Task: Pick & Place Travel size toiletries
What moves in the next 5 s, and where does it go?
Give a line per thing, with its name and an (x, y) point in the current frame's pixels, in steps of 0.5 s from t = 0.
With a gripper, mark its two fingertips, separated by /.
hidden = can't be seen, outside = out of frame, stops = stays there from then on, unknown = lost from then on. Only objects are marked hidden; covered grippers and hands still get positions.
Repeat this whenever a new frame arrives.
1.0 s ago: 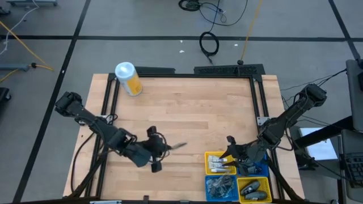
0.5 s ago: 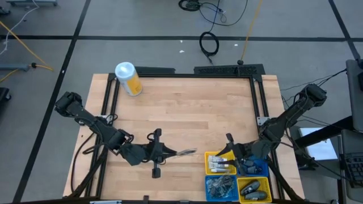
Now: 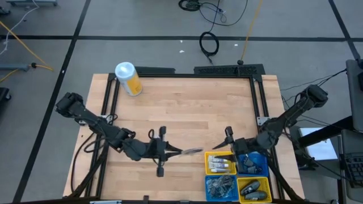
clear packet with dark contents: (192, 151) (198, 151) (204, 150) (208, 150) (211, 152) (218, 162) (221, 170) (222, 177) (223, 184) (223, 185) (225, 186)
robot's left gripper: (184, 152)/(184, 152) (197, 153)/(197, 153) (201, 151)/(201, 151) (201, 150)/(201, 151) (200, 141)/(200, 151) (195, 140)/(195, 151) stops
robot's right gripper: (214, 157)/(213, 150) (214, 155)/(212, 148) (213, 155)/(212, 148) (213, 152)/(212, 151) (213, 153)/(213, 152) (222, 159)/(221, 159) (229, 177)/(229, 177) (234, 186)/(233, 185) (232, 186)/(231, 185) (231, 188)/(230, 184) (228, 186)/(226, 180)

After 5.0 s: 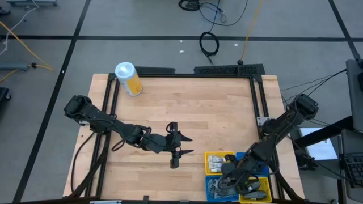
robot's left gripper: (193, 141)/(194, 150) (193, 136)/(194, 146) (181, 108)/(182, 117) (156, 104)/(158, 112) (146, 110)/(146, 117) stops
robot's right gripper: (228, 186)/(226, 180) (221, 173)/(219, 167) (229, 136)/(228, 130) (238, 123)/(238, 118) (232, 122)/(232, 117) (233, 129)/(232, 123) (237, 137)/(235, 133) (228, 133)/(227, 128) stops

